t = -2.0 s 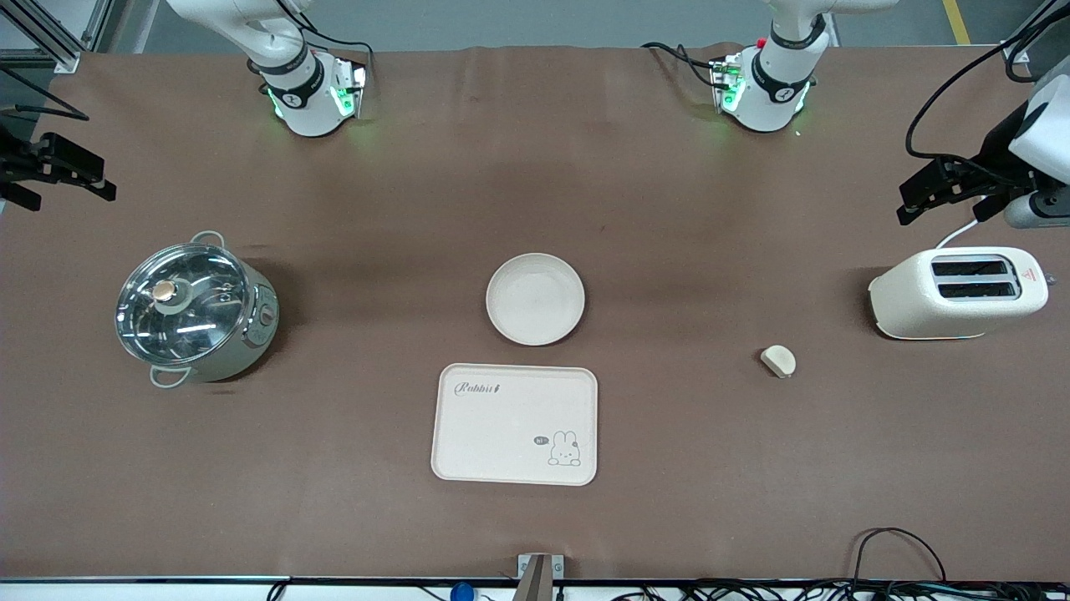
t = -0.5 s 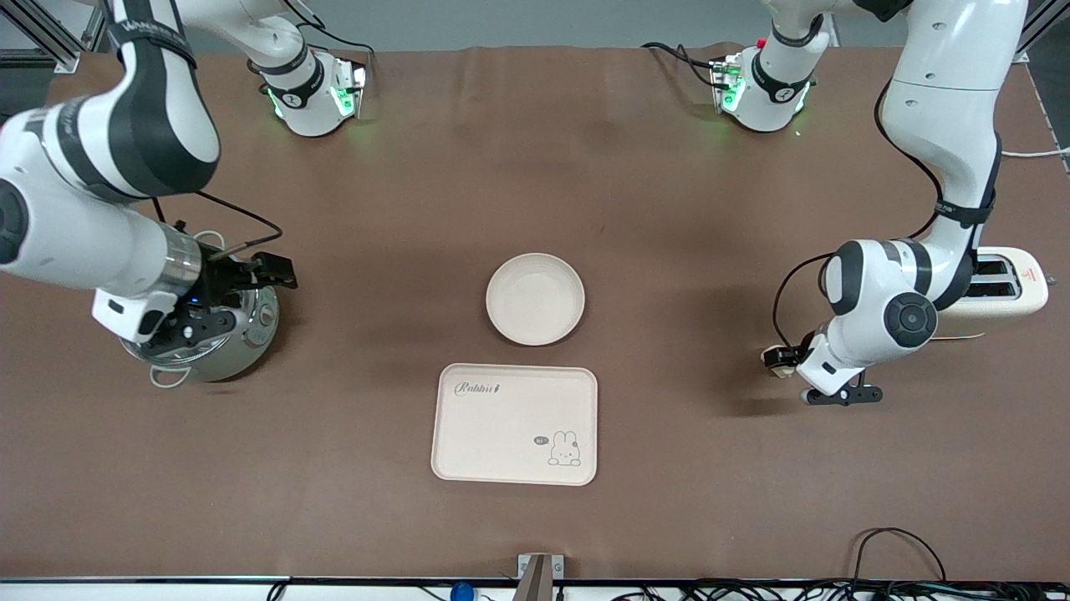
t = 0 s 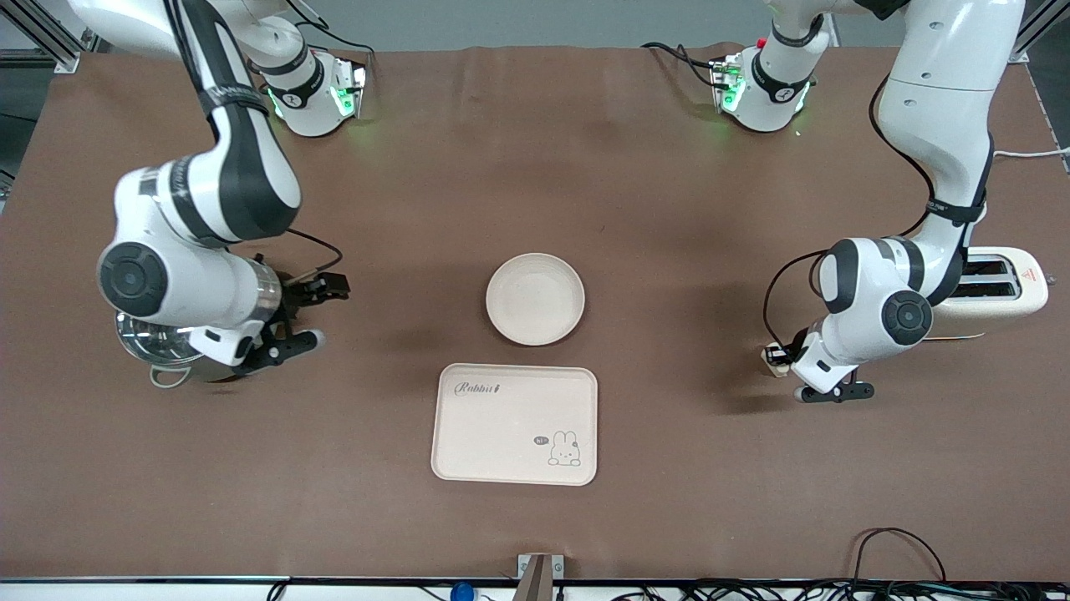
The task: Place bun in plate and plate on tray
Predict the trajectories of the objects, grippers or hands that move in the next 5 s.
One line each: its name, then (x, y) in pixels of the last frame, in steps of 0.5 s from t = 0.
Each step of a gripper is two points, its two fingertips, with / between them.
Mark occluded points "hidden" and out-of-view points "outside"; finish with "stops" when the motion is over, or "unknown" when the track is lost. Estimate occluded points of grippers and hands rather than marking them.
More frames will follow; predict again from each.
small white bun: (777, 361) (687, 335) hidden hidden hidden (538, 317) stops
robot's left gripper: (773, 362)/(784, 361) (693, 336)/(698, 335) (559, 315)/(563, 314) (530, 317)/(562, 306) (656, 346)/(708, 343) (826, 305)/(888, 304) (862, 236)/(933, 236) (882, 226)/(954, 226) (899, 226)/(972, 233) (913, 237)/(986, 243) (914, 238)/(987, 244)
robot's right gripper: (294, 313)/(343, 294) (337, 326)/(382, 307) (381, 331)/(424, 313) (416, 329)/(456, 313) (460, 314)/(494, 299) (470, 313)/(498, 301) (475, 316)/(498, 306) (487, 311)/(502, 304) (491, 309)/(498, 306) stops

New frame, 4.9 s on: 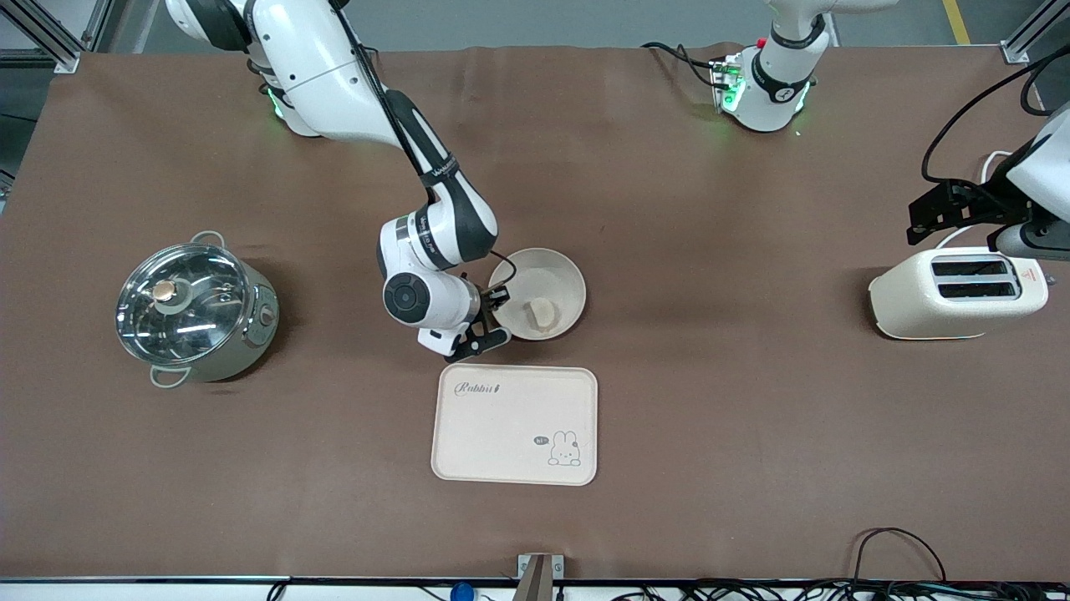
small white bun: (542, 312) (533, 318) (518, 370) (510, 436) (507, 453) stops
round cream plate: (537, 294) (530, 299) (520, 346) (518, 409) (517, 432) stops
robot's right gripper: (492, 306)/(494, 305) (483, 310)/(485, 309) (468, 347)/(470, 347) (470, 401)/(471, 401) (473, 419)/(474, 419) (475, 416)/(476, 416) (461, 409)/(485, 413) (422, 405)/(466, 405) (293, 374)/(349, 375) (209, 317)/(274, 316) (62, 258)/(128, 252)

